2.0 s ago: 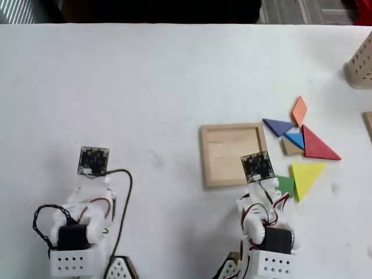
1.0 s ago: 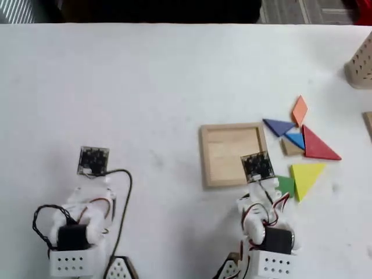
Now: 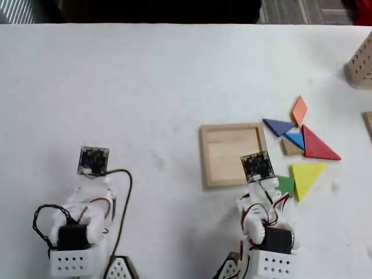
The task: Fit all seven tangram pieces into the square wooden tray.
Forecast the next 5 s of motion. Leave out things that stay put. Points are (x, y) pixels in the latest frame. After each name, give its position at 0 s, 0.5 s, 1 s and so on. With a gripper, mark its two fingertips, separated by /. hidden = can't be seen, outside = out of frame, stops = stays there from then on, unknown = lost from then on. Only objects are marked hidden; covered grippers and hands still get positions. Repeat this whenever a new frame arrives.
square wooden tray: (235, 155) (235, 155) (235, 155) (235, 155) (235, 155) (235, 155) (235, 155) (212, 154) (175, 153) (164, 160) (164, 160)
left gripper: (93, 217)/(99, 218) (93, 216)/(98, 216) (92, 213)/(98, 214) (89, 198)/(101, 199) (114, 172)/(152, 171) (180, 158)/(208, 159) (200, 155)/(213, 156) (180, 154)/(188, 155) (142, 153)/(150, 154) (130, 162)/(141, 162) (111, 161)/(131, 159)
right gripper: (258, 217)/(264, 216) (266, 218)/(271, 217) (276, 218)/(282, 218) (277, 219)/(283, 219) (279, 219)/(285, 219) (280, 220)/(285, 220) (279, 220)/(285, 220) (279, 220)/(285, 220) (279, 220)/(285, 220) (279, 220)/(285, 220) (286, 219)/(293, 219)

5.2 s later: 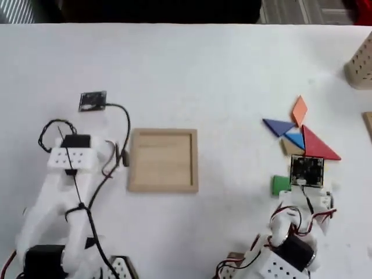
large red triangle: (317, 146) (317, 146) (317, 146) (317, 146) (317, 147) (317, 152) (323, 161) (333, 174) (339, 190) (342, 201) (350, 204)
large yellow triangle: hidden (305, 177) (304, 177) (303, 177) (304, 177) (305, 180) (306, 187) (306, 196) (306, 200) stops
right gripper: (289, 219)/(296, 219) (316, 182)/(329, 183) (312, 167)/(328, 160) (303, 158)/(320, 143) (304, 156)/(322, 142) (307, 161)/(324, 147) (312, 168)/(330, 155) (317, 173)/(337, 161) (331, 184)/(349, 171) (343, 196)/(359, 183) (351, 211)/(365, 198)

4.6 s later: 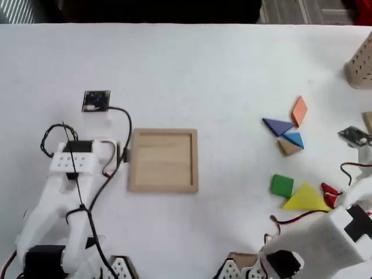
large red triangle: (342, 202) (352, 205) (352, 206) (345, 209) (337, 212) (330, 218) (328, 220) (349, 201) (353, 196) (348, 198) (344, 202)
large yellow triangle: (306, 201) (306, 201) (306, 201) (305, 202) (304, 203) (302, 207) stops
right gripper: (345, 199)/(360, 187) (352, 214)/(366, 201) (355, 208)/(370, 193) (349, 212)/(364, 198) (344, 217)/(358, 204) (343, 218)/(355, 206) (343, 224)/(356, 211) (348, 210)/(364, 198) (347, 205)/(364, 193) (343, 205)/(360, 193) (337, 209)/(353, 197)

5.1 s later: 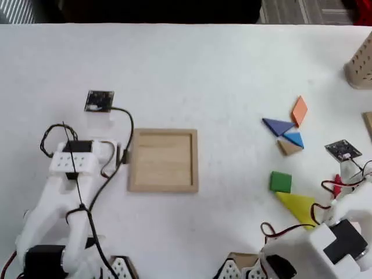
large red triangle: (345, 201) hidden (353, 195) (354, 193) (351, 190) (334, 181) (318, 179) (314, 180) (317, 179) (314, 180) (311, 179)
large yellow triangle: (301, 208) (301, 208) (301, 208) (301, 208) (301, 208) (301, 208) (296, 208) (292, 208) stops
right gripper: (338, 209)/(353, 198) (341, 209)/(355, 199) (344, 206)/(360, 195) (345, 207)/(361, 196) (344, 203)/(362, 193) (329, 196)/(349, 187) (310, 182)/(332, 178) (303, 170)/(327, 174) (308, 166)/(331, 177) (305, 165)/(327, 177) (301, 164)/(325, 174)

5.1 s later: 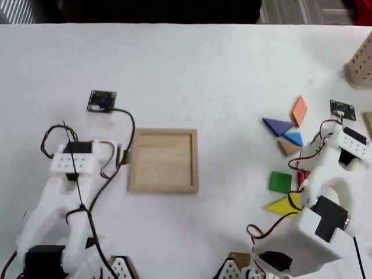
large red triangle: (311, 179) (312, 177) (309, 177) hidden hidden hidden (336, 166) (336, 168) (335, 171) (334, 171) (332, 167)
right gripper: (301, 163)/(324, 173) (302, 161)/(325, 170) (298, 162)/(321, 168) (294, 166)/(318, 169) (290, 171)/(315, 172) (298, 170)/(321, 171) (332, 160)/(350, 167) (326, 158)/(348, 161) (314, 163)/(339, 164) (314, 158)/(339, 159) (311, 159)/(337, 161)

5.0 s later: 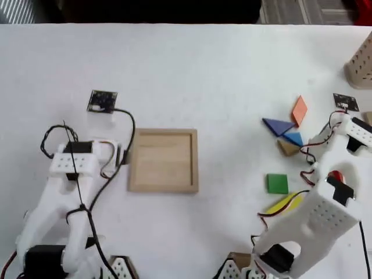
large red triangle: (332, 167) hidden hidden (308, 145) (232, 143) (177, 158) (166, 160) stops
left gripper: (103, 155)/(128, 158) (103, 155)/(128, 158) (103, 155)/(128, 158) (90, 156)/(114, 154) (85, 156)/(109, 152) (83, 156)/(106, 151) (83, 156)/(106, 151) (105, 156)/(130, 159) (138, 167)/(153, 170) (170, 177)/(176, 181) (170, 174)/(175, 177)
right gripper: (311, 159)/(337, 161) (332, 160)/(350, 164) (334, 162)/(350, 166) (296, 142)/(313, 143) (221, 147)/(238, 143) (168, 162)/(184, 152) (155, 159)/(176, 145) (219, 156)/(239, 148) (247, 169)/(269, 168) (276, 183)/(299, 187) (277, 183)/(301, 186)

